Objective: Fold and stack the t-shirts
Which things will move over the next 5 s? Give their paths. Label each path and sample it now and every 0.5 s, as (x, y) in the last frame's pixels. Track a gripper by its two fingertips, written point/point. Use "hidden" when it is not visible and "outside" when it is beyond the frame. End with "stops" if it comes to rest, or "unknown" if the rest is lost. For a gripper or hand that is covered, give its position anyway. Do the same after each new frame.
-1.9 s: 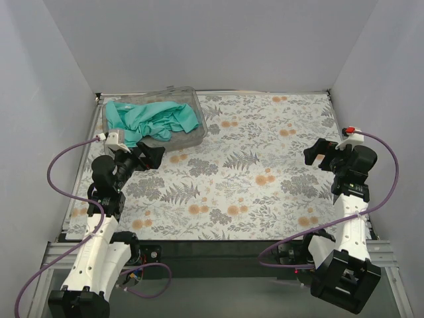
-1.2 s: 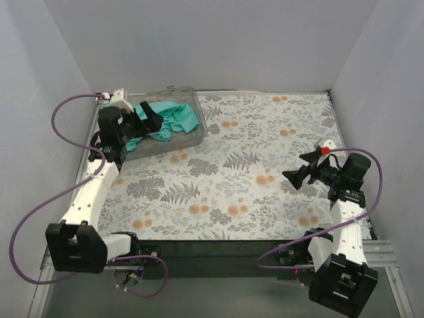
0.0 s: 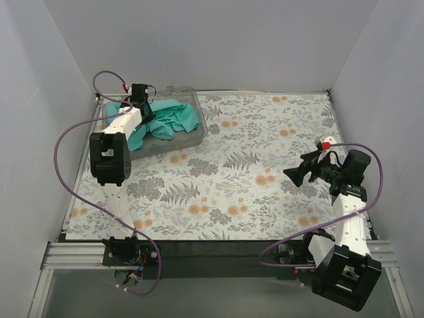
teal t-shirt: (152, 121) (172, 54) (230, 94) (240, 139) (246, 164) stops
clear plastic bin: (154, 123) (154, 123) (154, 123) (154, 123) (154, 123) (154, 123) (154, 123) (136, 136) (121, 142) (116, 139) (115, 134)
robot's left gripper: (146, 120)/(148, 119) (158, 38)/(161, 37) (218, 64)/(220, 64) (244, 123)/(246, 124) (219, 141)/(239, 150) (178, 136)/(197, 154) (179, 141)/(192, 158) (174, 143)/(185, 156) (165, 151)/(168, 153) (156, 132)/(160, 133) (150, 121)/(154, 121)

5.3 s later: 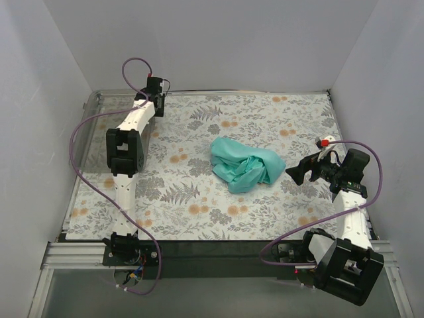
teal t-shirt: (246, 164) (246, 164) (246, 164) (246, 164) (246, 164) (249, 161) (255, 156) (254, 162) (251, 165) (249, 167) (242, 174)
robot's left gripper: (146, 114)/(155, 115) (143, 106)/(162, 107) (149, 131)/(170, 133) (161, 157)/(178, 163) (162, 158)/(179, 163) (167, 159)/(183, 167) (179, 159)/(193, 167) (215, 168)/(225, 187) (243, 175)/(256, 198) (254, 161)/(267, 172) (250, 150)/(253, 152)
robot's right gripper: (287, 168)/(305, 157) (286, 169)/(304, 157) (275, 159)/(288, 140) (250, 157)/(258, 141) (254, 155)/(257, 150) (266, 125)/(267, 123) (268, 117)/(269, 115) (259, 133)/(260, 132) (260, 128)/(261, 128) (259, 129)/(260, 129) (264, 134)/(266, 132)

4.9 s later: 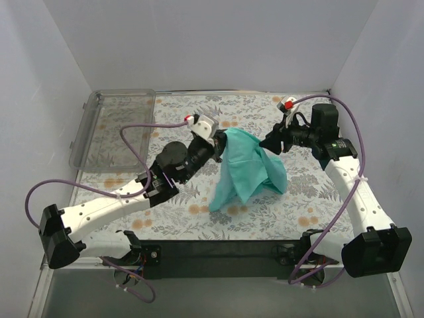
teal t-shirt: (247, 169) (234, 179) (232, 179) (231, 179) (231, 179) (231, 179) (233, 180) (236, 182) (236, 182) (224, 173) (225, 172)
robot's left gripper: (232, 131)/(234, 133) (218, 148)/(221, 149) (209, 148)/(211, 149) (204, 149)/(206, 150) (179, 124)/(182, 125) (136, 125)/(138, 127) (177, 143)/(179, 144) (186, 154)/(188, 154) (186, 141)/(188, 141) (179, 131)/(181, 131) (182, 136)/(184, 136)
robot's right gripper: (259, 143)/(266, 136) (264, 178)/(272, 159) (275, 195)/(283, 179) (277, 181)/(278, 179) (300, 121)/(301, 119) (317, 127)/(319, 124) (291, 141)/(293, 139) (279, 146)/(281, 144) (285, 140)/(295, 134) (283, 157)/(290, 154) (275, 150)/(281, 149)

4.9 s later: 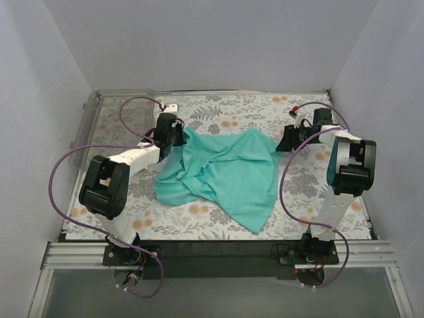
teal t-shirt: (224, 174) (229, 167) (234, 160) (236, 158) (236, 158) (236, 158) (236, 157) (236, 157) (233, 160) stops
robot's left gripper: (181, 136)/(184, 136) (181, 136)/(183, 136) (181, 123)/(183, 123) (181, 112)/(196, 110) (177, 150)/(191, 147) (170, 194)/(183, 186) (178, 193)/(181, 191) (175, 178)/(176, 177) (180, 183)/(182, 181) (184, 174)/(186, 173) (185, 176)/(186, 175)
robot's right gripper: (276, 149)/(282, 148) (280, 145)/(281, 145) (298, 124)/(303, 124) (289, 146)/(301, 137) (277, 206)/(279, 191) (275, 211)/(276, 197) (274, 205)/(276, 196) (292, 181)/(293, 179) (285, 162)/(286, 161) (292, 152)/(300, 146) (288, 177)/(293, 172)

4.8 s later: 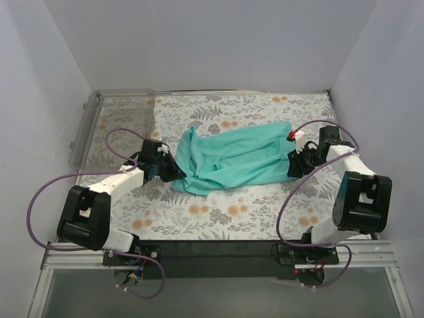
teal t-shirt: (233, 158) (233, 158) (233, 158) (236, 160) (241, 158) (246, 132) (250, 106) (236, 116) (226, 161) (228, 165) (230, 158)
robot's left gripper: (184, 176)/(186, 175) (185, 176)/(186, 175) (185, 176)/(187, 175) (176, 168)/(178, 167) (175, 183)/(176, 182) (177, 179)/(178, 178) (183, 48)/(185, 47) (172, 114)/(174, 113) (163, 156)/(165, 156) (181, 106)/(182, 105) (161, 86)/(162, 86)
robot's right gripper: (288, 175)/(293, 169) (288, 176)/(295, 171) (290, 174)/(291, 173) (304, 165)/(305, 164) (307, 192)/(308, 191) (306, 183)/(307, 182) (329, 84)/(331, 83) (312, 126)/(313, 125) (305, 152)/(307, 150) (300, 121)/(301, 120) (332, 93)/(334, 92)

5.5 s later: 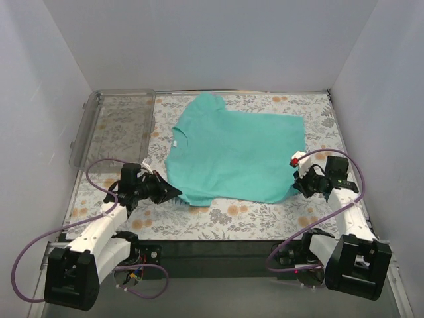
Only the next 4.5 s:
teal t-shirt: (233, 152) (234, 156) (234, 160) stops
robot's left gripper: (180, 193)/(181, 192) (180, 200)/(181, 198) (172, 192)/(182, 184) (180, 143)/(192, 137) (190, 118)/(201, 113) (185, 112)/(197, 109) (182, 111)/(195, 109) (180, 111)/(193, 108) (182, 113)/(193, 110) (187, 120)/(189, 120)
robot's right gripper: (294, 186)/(295, 185) (298, 196)/(299, 195) (298, 204)/(305, 188) (288, 167)/(300, 158) (297, 127)/(312, 127) (294, 123)/(308, 123) (292, 120)/(304, 121) (297, 116)/(307, 118) (297, 119)/(303, 122) (300, 128)/(302, 129)

